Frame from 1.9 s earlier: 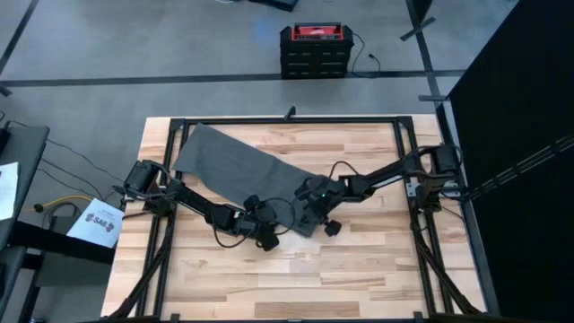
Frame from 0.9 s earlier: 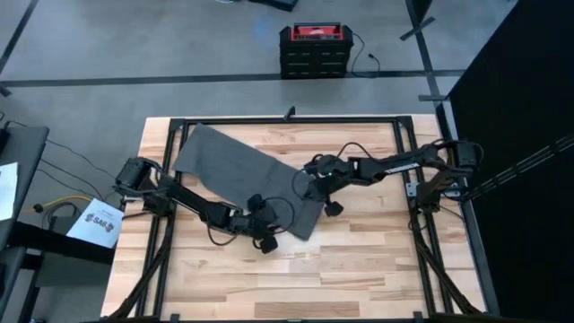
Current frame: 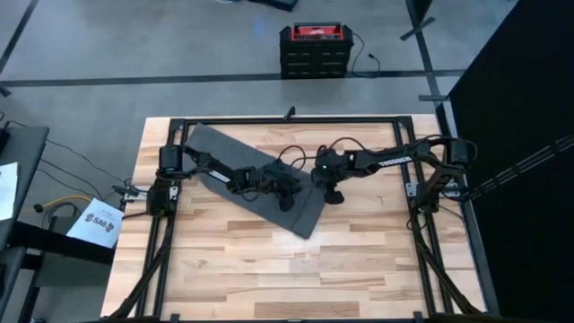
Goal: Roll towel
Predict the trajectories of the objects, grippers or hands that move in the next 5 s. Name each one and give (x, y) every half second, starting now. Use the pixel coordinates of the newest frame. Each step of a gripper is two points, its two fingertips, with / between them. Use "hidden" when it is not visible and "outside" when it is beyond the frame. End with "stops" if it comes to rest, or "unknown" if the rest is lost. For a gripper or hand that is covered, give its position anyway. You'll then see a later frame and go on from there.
left gripper: (300, 190)/(300, 180) (301, 190)/(300, 180) (301, 190)/(300, 180) (301, 190)/(300, 180) (301, 190)/(300, 180) (301, 190)/(300, 180) (301, 190)/(300, 180) (299, 191)/(297, 182) (289, 223)/(291, 213) (290, 230)/(293, 221) (291, 229)/(294, 222)
right gripper: (317, 186)/(315, 181) (320, 179)/(317, 175) (318, 179)/(316, 175) (316, 184)/(313, 181) (313, 197)/(310, 193) (307, 217)/(303, 214) (303, 229)/(299, 225) (310, 233)/(307, 228) (314, 239)/(311, 234) (311, 240)/(307, 235) (306, 236)/(302, 231)

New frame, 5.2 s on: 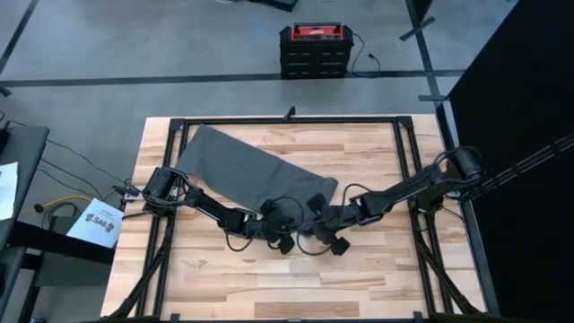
left gripper: (291, 229)/(294, 222) (290, 225)/(291, 219) (290, 221)/(288, 216) (291, 216)/(288, 213) (291, 215)/(288, 212) (291, 215)/(288, 211) (290, 214)/(287, 210) (289, 213)/(286, 209) (289, 213)/(286, 210) (290, 214)/(287, 211) (283, 213)/(280, 210)
right gripper: (304, 234)/(300, 230) (302, 232)/(299, 227) (301, 228)/(298, 224) (303, 221)/(300, 216) (293, 223)/(291, 219) (294, 223)/(291, 219) (296, 220)/(293, 215) (298, 212)/(296, 208) (297, 212)/(295, 207) stops

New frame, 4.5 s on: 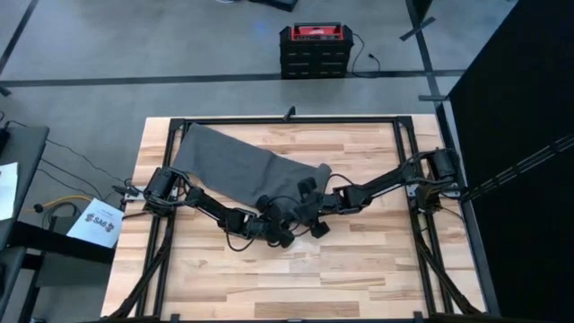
gray towel: (250, 173) (250, 173) (249, 173) (251, 175) (252, 178) (256, 183) stops
left gripper: (290, 214)/(287, 211) (283, 213)/(280, 210) (276, 212)/(273, 208) (272, 217)/(269, 214) (268, 224)/(265, 221) (264, 225)/(261, 221) (260, 222)/(257, 217) (260, 213)/(254, 204) (260, 213)/(253, 205) (262, 211)/(256, 202) (274, 198)/(270, 188)
right gripper: (293, 215)/(291, 211) (294, 215)/(291, 210) (296, 214)/(292, 209) (296, 216)/(292, 211) (295, 218)/(291, 213) (297, 226)/(292, 221) (297, 227)/(291, 222) (297, 226)/(292, 221) (298, 219)/(293, 216) (301, 215)/(295, 213) (305, 221)/(299, 220)

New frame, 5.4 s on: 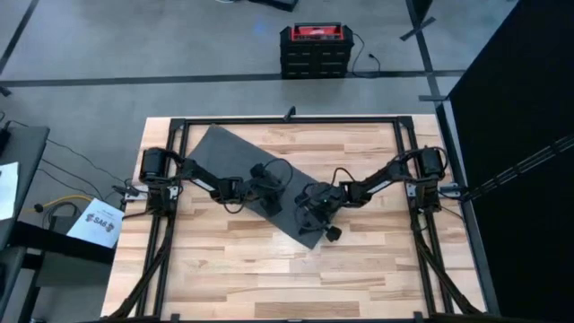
left gripper: (283, 189)/(278, 181) (283, 190)/(278, 182) (284, 189)/(279, 180) (288, 189)/(284, 179) (295, 194)/(293, 186) (303, 204)/(302, 194) (307, 212)/(308, 202) (310, 220)/(312, 210) stops
right gripper: (305, 231)/(300, 230) (304, 226)/(299, 225) (313, 211)/(308, 208) (328, 195)/(324, 191) (332, 203)/(331, 194) (340, 213)/(344, 194) (335, 223)/(341, 203) (327, 231)/(333, 215) (321, 233)/(327, 218) (321, 230)/(327, 216) (321, 228)/(327, 214)

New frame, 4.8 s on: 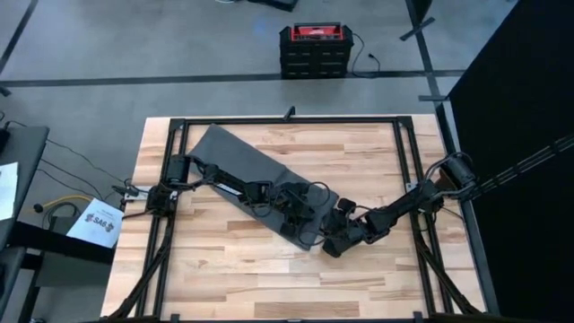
gray towel: (260, 186) (260, 186) (259, 185) (260, 186) (260, 186) (259, 185) (257, 185) (257, 184) (253, 181) (250, 179) (248, 177)
left gripper: (312, 220)/(314, 212) (312, 220)/(314, 212) (311, 220)/(313, 212) (312, 220)/(314, 212) (312, 220)/(314, 212) (311, 218)/(312, 209) (309, 215)/(311, 206) (300, 211)/(302, 201) (294, 217)/(296, 207) (291, 214)/(292, 204) (290, 214)/(291, 205)
right gripper: (320, 229)/(326, 214) (321, 228)/(327, 214) (317, 224)/(323, 210) (324, 229)/(329, 214) (317, 224)/(323, 212) (317, 223)/(322, 213) (317, 223)/(321, 214) (316, 220)/(319, 214) (309, 212)/(312, 205) (303, 207)/(305, 201) (298, 204)/(299, 199)

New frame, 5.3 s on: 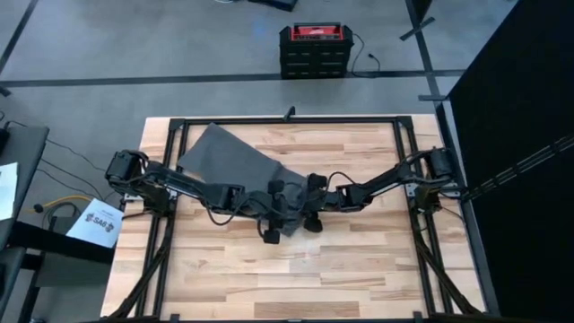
gray towel: (248, 177) (247, 177) (247, 178) (246, 178) (246, 179) (248, 180) (249, 182) (252, 188) (257, 200) (261, 207) (262, 207)
left gripper: (292, 217)/(293, 209) (292, 221)/(293, 214) (284, 223)/(285, 218) (282, 224)/(283, 219) (281, 228)/(282, 223) (284, 230)/(285, 224) (285, 231)/(285, 225) (281, 235)/(281, 225) (281, 238)/(280, 227) (284, 237)/(284, 228) (289, 234)/(288, 224)
right gripper: (295, 205)/(296, 199) (295, 201)/(296, 196) (303, 185)/(305, 179) (297, 189)/(298, 183) (304, 185)/(306, 180) (304, 197)/(307, 192) (296, 211)/(299, 206) (294, 225)/(296, 220) (302, 236)/(302, 230) (306, 246)/(305, 241) (303, 257)/(299, 250)

